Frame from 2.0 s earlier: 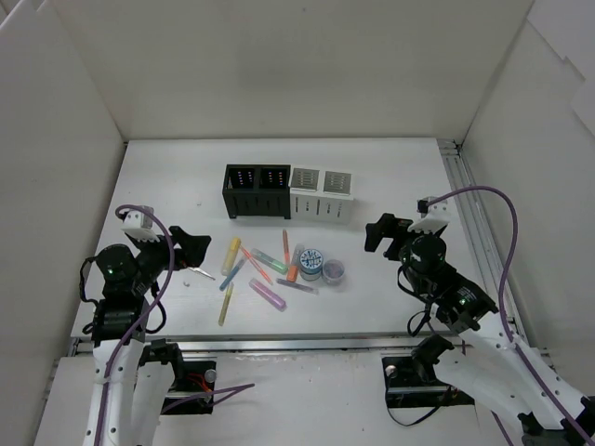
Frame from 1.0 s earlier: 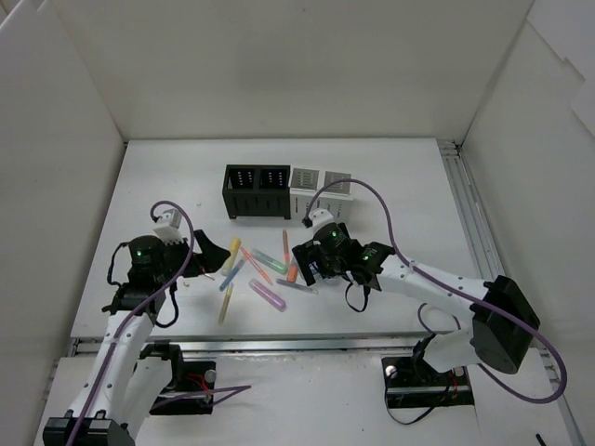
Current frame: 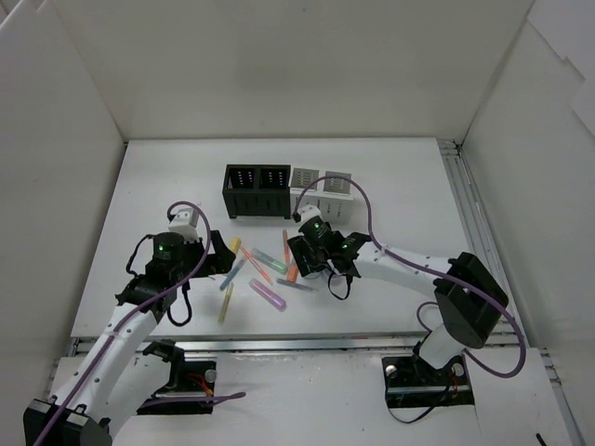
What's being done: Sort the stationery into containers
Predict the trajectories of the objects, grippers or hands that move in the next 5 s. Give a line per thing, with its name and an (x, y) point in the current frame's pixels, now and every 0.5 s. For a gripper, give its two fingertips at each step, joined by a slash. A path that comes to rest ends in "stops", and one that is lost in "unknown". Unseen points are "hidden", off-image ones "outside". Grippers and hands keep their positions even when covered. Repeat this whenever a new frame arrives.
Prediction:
jar with blue patterned lid: (313, 262) hidden hidden hidden (338, 187) (338, 187) (338, 187) (338, 187) hidden hidden hidden
clear jar of clips: (334, 271) (334, 271) (334, 271) (334, 271) (334, 271) (334, 271) (334, 271) hidden hidden hidden (339, 182)
robot's right gripper: (302, 264)/(319, 256) (322, 180)/(343, 176) (328, 178)/(347, 174) (329, 182)/(352, 178) (327, 184)/(357, 176) (321, 258)/(350, 246) (321, 279)/(342, 272) (319, 236)/(337, 231) (333, 174)/(351, 172) (325, 188)/(354, 182) (329, 181)/(360, 176)

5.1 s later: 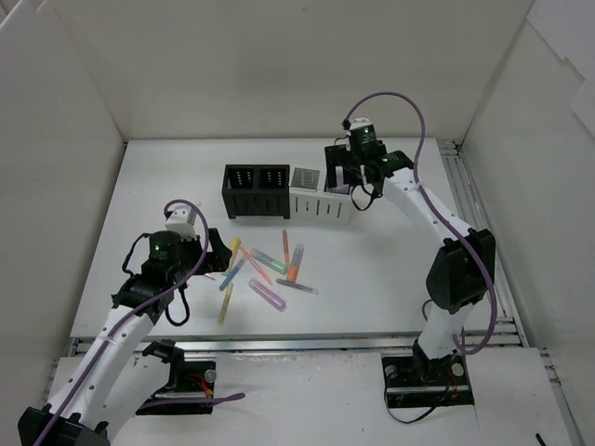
thin purple pen: (297, 285) (297, 285) (297, 285) (297, 285) hidden hidden hidden (321, 173) (316, 173) hidden hidden
robot's left gripper: (199, 253)/(230, 251) (198, 258)/(229, 254) (200, 269)/(229, 264) (201, 270)/(230, 266) (201, 271)/(231, 267) (201, 269)/(231, 265) stops
robot's right gripper: (331, 180)/(362, 176) (309, 230)/(339, 220) (293, 279)/(315, 260) (290, 300)/(303, 278) (298, 297)/(304, 287) (300, 297)/(301, 296) (313, 233)/(314, 231) (322, 170)/(322, 168) (320, 172)/(319, 171) (323, 187)/(308, 169) (299, 186)/(310, 151)

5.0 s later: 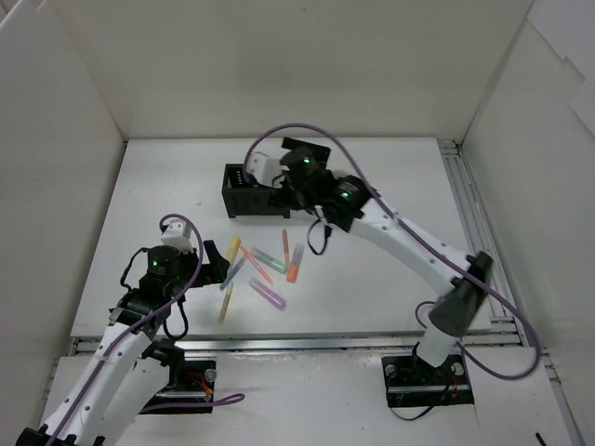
thin orange pen: (285, 247) (285, 247) (285, 247) (285, 247) hidden hidden (317, 167) (312, 177) stops
robot's left gripper: (197, 266)/(228, 263) (202, 268)/(232, 266) (201, 267)/(231, 264) (199, 267)/(229, 264) (199, 268)/(229, 264) (196, 269)/(227, 264) (194, 274)/(224, 266) (195, 278)/(225, 270) (209, 292)/(238, 287) (224, 301)/(231, 300) (236, 298)/(236, 298)
robot's right gripper: (299, 186)/(310, 151) (280, 237)/(309, 224) (272, 243)/(292, 238) (281, 248)/(286, 247) (281, 239)/(282, 239) (289, 185)/(289, 184) (317, 167)/(316, 166) (317, 178)/(310, 170) (309, 172)/(300, 144) (346, 139)/(383, 118) (357, 172)/(395, 163)

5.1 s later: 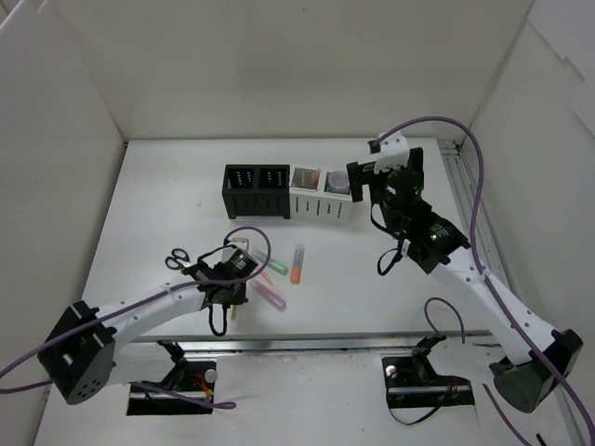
thin yellow pen: (235, 299) hidden (309, 151) hidden hidden (312, 182) stops
thin blue pen: hidden (231, 273) (231, 273) (231, 273) (231, 273) (231, 273) (232, 275) (234, 276) (246, 270) (264, 222) (313, 147)
robot's left gripper: (237, 295)/(238, 295) (278, 174)/(279, 174) (317, 143)/(317, 143) (310, 169)/(317, 172) (280, 160)/(309, 174) (220, 267)/(250, 271) (224, 277)/(246, 279) (232, 276)/(245, 276) (245, 275)/(246, 275) (258, 231)/(259, 231) (319, 137)/(320, 138)
robot's right gripper: (358, 173)/(397, 164) (374, 200)/(410, 202) (400, 206)/(435, 215) (400, 207)/(435, 216) (393, 210)/(428, 216) (387, 218)/(421, 222) (385, 219)/(419, 223) (385, 218)/(419, 222) (385, 218)/(419, 223) (386, 217)/(421, 221) (396, 213)/(431, 219)

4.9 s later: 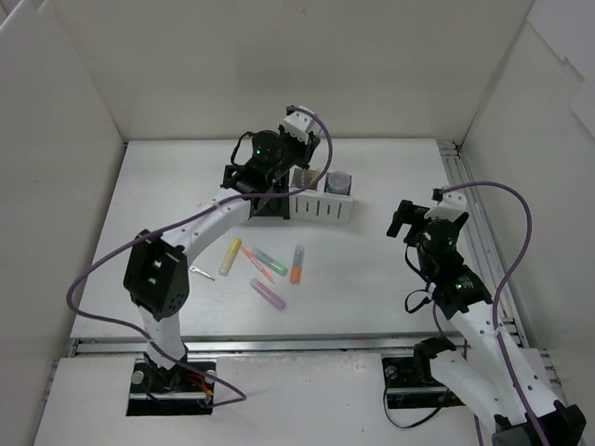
thin blue pen: (314, 144) (308, 163) hidden hidden hidden hidden hidden hidden hidden hidden hidden
thin coral pen: (258, 265) (258, 265) (258, 265) (258, 265) (258, 265) (258, 265) (258, 257) (261, 186) (298, 152) (296, 159) (299, 170)
robot's left gripper: (318, 138)/(318, 138) (311, 161)/(312, 161) (295, 152)/(319, 165) (218, 207)/(250, 207) (177, 284)/(206, 265) (176, 289)/(205, 270) (175, 284)/(205, 266) (179, 271)/(210, 256) (189, 262)/(219, 248) (197, 254)/(226, 242) (202, 250)/(231, 239)
robot's right gripper: (396, 212)/(430, 219) (395, 212)/(430, 219) (385, 215)/(419, 217) (304, 240)/(330, 223) (250, 271)/(266, 256) (253, 272)/(259, 266) (255, 263)/(255, 263) (270, 190)/(271, 189) (298, 155)/(299, 155) (298, 170)/(298, 169) (295, 182)/(306, 175)

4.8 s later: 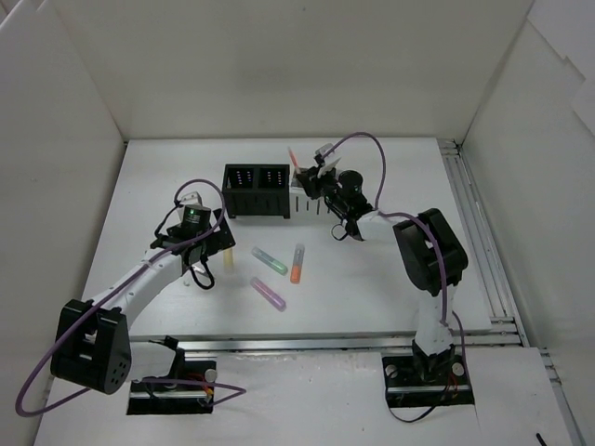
thin coral pen: (297, 166) (303, 174) stops
thick yellow highlighter: (228, 256) (228, 256) (228, 256) (232, 251) (238, 234) (260, 156) hidden hidden (265, 182) stops
robot's left gripper: (200, 251)/(229, 240) (205, 247)/(234, 237) (211, 247)/(237, 239) (233, 243)/(236, 243) (236, 234)/(239, 233) (262, 147)/(266, 147) (279, 155)/(282, 155) (262, 155)/(290, 160) (215, 197)/(249, 202) (181, 252)/(214, 246) (175, 269)/(209, 260)
robot's right gripper: (298, 175)/(300, 173) (292, 179)/(309, 165) (301, 182)/(326, 164) (343, 201)/(376, 198) (352, 213)/(385, 211) (347, 225)/(378, 216) (347, 227)/(378, 217) (329, 244)/(355, 224) (315, 239)/(315, 206) (318, 255)/(297, 230) (315, 274)/(293, 260)

